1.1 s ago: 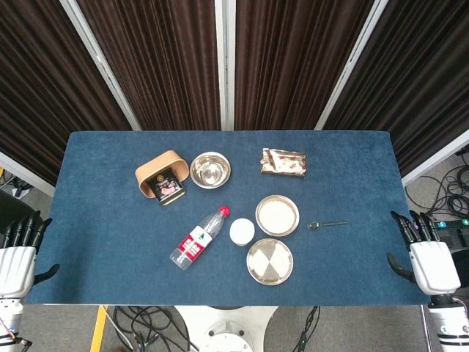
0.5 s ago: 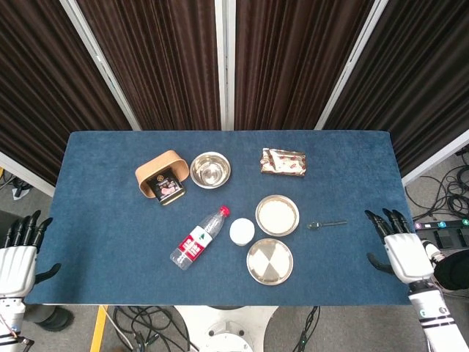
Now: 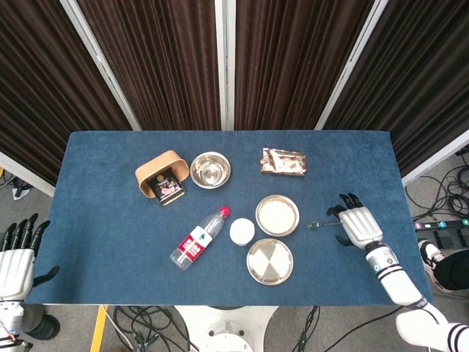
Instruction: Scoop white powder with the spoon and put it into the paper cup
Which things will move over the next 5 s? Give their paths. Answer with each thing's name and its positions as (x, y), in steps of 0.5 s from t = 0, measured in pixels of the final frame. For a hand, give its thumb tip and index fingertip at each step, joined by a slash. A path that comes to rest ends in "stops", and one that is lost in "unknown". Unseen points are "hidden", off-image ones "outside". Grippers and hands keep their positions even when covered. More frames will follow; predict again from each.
clear plastic spoon: (327, 224) (327, 224) (327, 224) (327, 224) (326, 221) (316, 210) (291, 209) (284, 209) stops
right robot hand: (337, 236)/(328, 213) (331, 227)/(325, 215) (330, 227)/(326, 218) (329, 227)/(327, 221) (326, 224)/(324, 218) (314, 210)/(307, 201) (290, 210)/(285, 203) (284, 209)/(278, 203) (284, 211)/(277, 205) (291, 211)/(285, 203) (288, 211)/(281, 203)

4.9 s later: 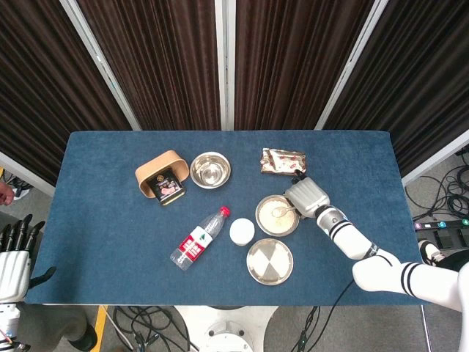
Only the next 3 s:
clear plastic spoon: (293, 208) (260, 217) (252, 219) (251, 219) (254, 218) (256, 221) (263, 239)
right robot hand: (295, 210)/(288, 202) (262, 216)/(254, 206) (254, 218)/(246, 212) (254, 215)/(246, 211) (257, 214)/(250, 210) (260, 217)/(254, 212) (267, 238)/(260, 228)

